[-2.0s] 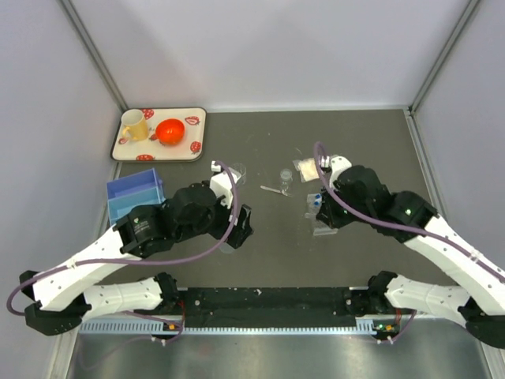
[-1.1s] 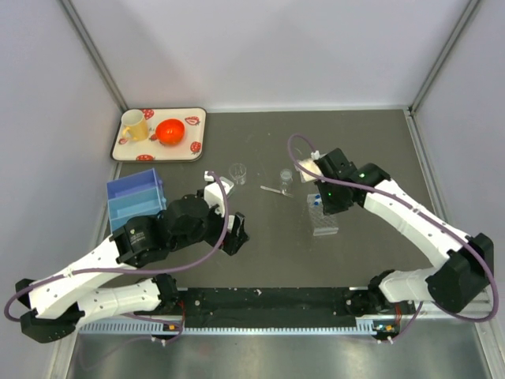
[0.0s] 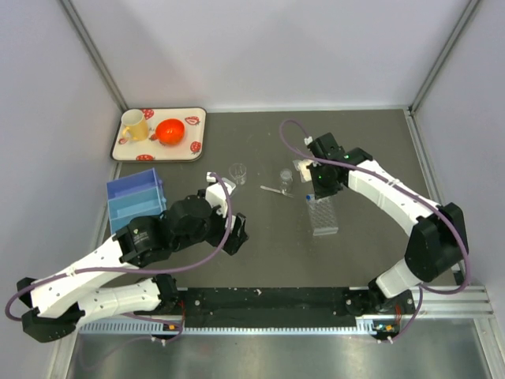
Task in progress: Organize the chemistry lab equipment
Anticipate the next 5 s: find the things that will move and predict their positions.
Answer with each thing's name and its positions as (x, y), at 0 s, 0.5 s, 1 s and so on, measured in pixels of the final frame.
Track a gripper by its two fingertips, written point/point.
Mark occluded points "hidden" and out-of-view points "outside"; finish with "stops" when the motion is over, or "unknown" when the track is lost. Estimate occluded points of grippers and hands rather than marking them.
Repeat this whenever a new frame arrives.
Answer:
blue-capped test tube: (318, 198) (319, 198) (318, 202) (317, 205) (316, 207) stops
robot's left gripper: (223, 219)/(247, 236) (223, 219)/(247, 236) (224, 218)/(248, 235) (224, 218)/(249, 235) (224, 218)/(249, 235) (225, 218)/(249, 235) (226, 217)/(250, 234) (226, 217)/(251, 233) (205, 201)/(234, 205) (183, 200)/(209, 194) (181, 210)/(201, 203)
robot's right gripper: (319, 196)/(319, 196) (319, 194)/(320, 194) (321, 204)/(321, 204) (319, 205)/(319, 205) (317, 205)/(317, 205) (317, 208)/(317, 208) (316, 209)/(318, 209) (313, 207)/(319, 205) (318, 190)/(326, 188) (330, 208)/(336, 205) (333, 213)/(339, 210)

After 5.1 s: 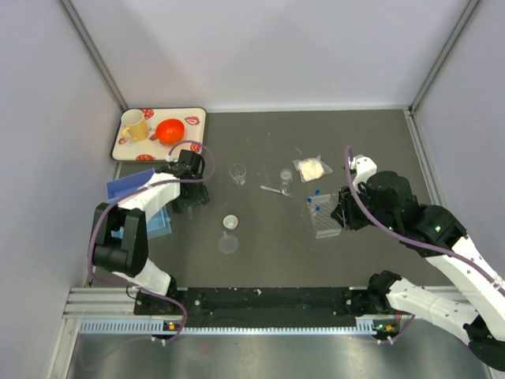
blue-capped test tube: (189, 208) (189, 208) (189, 208) (210, 188) (249, 225) (264, 258) (268, 270) (269, 271) (277, 262) (302, 232) (317, 214)
robot's left gripper: (182, 210)/(202, 204) (187, 213)/(199, 209) (194, 211)/(196, 210) (208, 196)/(210, 196) (245, 219)/(246, 220) (262, 268)/(262, 270) (266, 274)/(266, 276) (267, 273)/(267, 275) (268, 258)/(269, 280) (249, 218)/(268, 240) (240, 217)/(261, 238)
robot's right gripper: (332, 213)/(338, 211) (332, 216)/(337, 214) (333, 217)/(337, 215) (329, 219)/(334, 217) (305, 235)/(313, 228) (290, 265)/(289, 254) (279, 274)/(278, 262) (276, 270)/(276, 265) (277, 263)/(277, 262) (307, 227)/(307, 227) (328, 222)/(328, 222)

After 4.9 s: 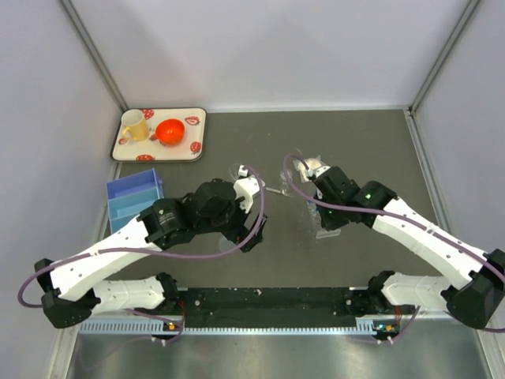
robot's right gripper: (326, 223)/(326, 223) (325, 216)/(325, 216) (318, 208)/(319, 208) (318, 204)/(318, 204) (318, 211)/(319, 211) (321, 209)/(321, 209) (319, 209)/(319, 209) (320, 216)/(321, 216) (320, 218)/(321, 218) (318, 219)/(323, 217) (311, 215)/(319, 211)

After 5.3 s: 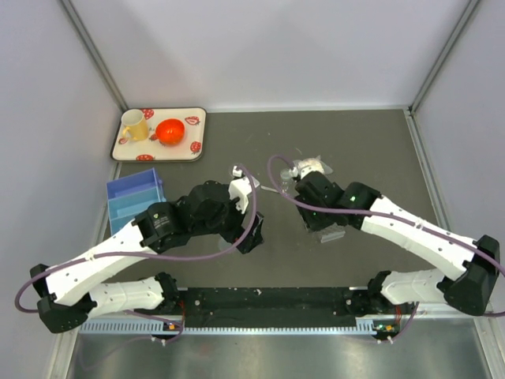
clear test tube rack: (326, 220) (326, 220) (326, 220) (329, 220) (340, 218) (354, 217) (364, 220) stops
blue-capped test tube: hidden hidden hidden hidden hidden (352, 208) (362, 210) (362, 210) hidden hidden hidden
blue-capped test tube: hidden hidden hidden hidden hidden (354, 206) (365, 208) (365, 208) hidden hidden hidden
robot's left gripper: (242, 219)/(263, 239) (240, 219)/(262, 237) (240, 220)/(262, 237) (240, 219)/(262, 237) (240, 219)/(262, 237) (240, 219)/(262, 236) (237, 212)/(261, 228) (196, 190)/(224, 189) (148, 194)/(173, 181) (153, 201)/(175, 191) (159, 202)/(167, 199)
robot's right gripper: (307, 225)/(315, 221) (295, 233)/(304, 229) (298, 224)/(308, 221) (301, 222)/(311, 218) (313, 211)/(324, 209) (329, 203)/(342, 204) (343, 200)/(356, 203) (320, 181)/(335, 181) (297, 201)/(312, 197) (300, 208)/(314, 205) (302, 216)/(316, 212)

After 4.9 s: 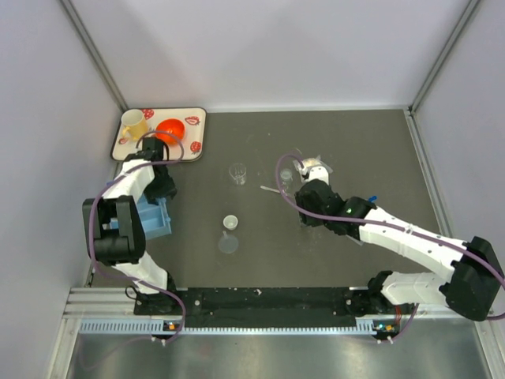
blue compartment organizer: (138, 205) (149, 204) (170, 197) (193, 190) (211, 189) (235, 190) (254, 194) (255, 195) (250, 191) (240, 187) (236, 190)
small glass beaker: (238, 174) (238, 174) (238, 174) (240, 175) (249, 180) (269, 192) (286, 203) stops
small glass bottle: (286, 180) (286, 180) (286, 180) (286, 180) (286, 180) (287, 181) (297, 185) stops
small white dish: (230, 222) (230, 222) (230, 222) (230, 222) (233, 223) (246, 229) (257, 236) stops
metal tweezers: (276, 191) (276, 191) (276, 191) (276, 191) (277, 192) (284, 196) (298, 207) stops
robot's left gripper: (157, 204)/(170, 198) (166, 200)/(166, 200) (192, 196)/(192, 196) (217, 193)/(217, 193) (231, 194)/(231, 194) (253, 201)/(253, 201) (270, 210)/(270, 210) (272, 212)/(272, 212) (264, 204)/(264, 204) (255, 198)/(259, 200) (246, 193)/(260, 199)
robot's right gripper: (302, 215)/(316, 212) (302, 218)/(316, 214) (303, 219)/(318, 216) (304, 219)/(319, 216) (305, 222)/(320, 219) (305, 225)/(319, 222) (310, 226)/(324, 223) (313, 228)/(327, 225) stops

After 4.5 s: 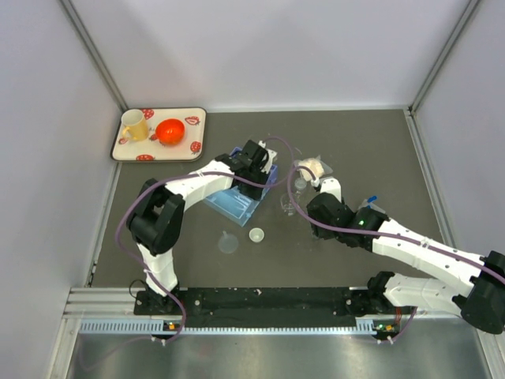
small glass bottle: (300, 188) (300, 188) (300, 188) (300, 188) (300, 188) (299, 188) (298, 189) (294, 187) (281, 179) (257, 165) (236, 178)
robot's left gripper: (256, 198)/(259, 199) (246, 194)/(260, 200) (261, 154)/(275, 161) (291, 170)/(307, 179) (294, 179)/(314, 191) (289, 183)/(308, 195) (291, 185)/(305, 194) (292, 186)/(303, 192) (280, 170)/(291, 178) (251, 159)/(263, 165) (233, 167)/(245, 173)
robot's right gripper: (315, 228)/(330, 224) (315, 227)/(331, 223) (324, 224)/(341, 221) (334, 220)/(356, 219) (333, 220)/(358, 219) (332, 220)/(358, 219) (331, 220)/(356, 219) (331, 218)/(356, 218) (328, 220)/(352, 219) (326, 220)/(349, 219) (324, 220)/(347, 219)

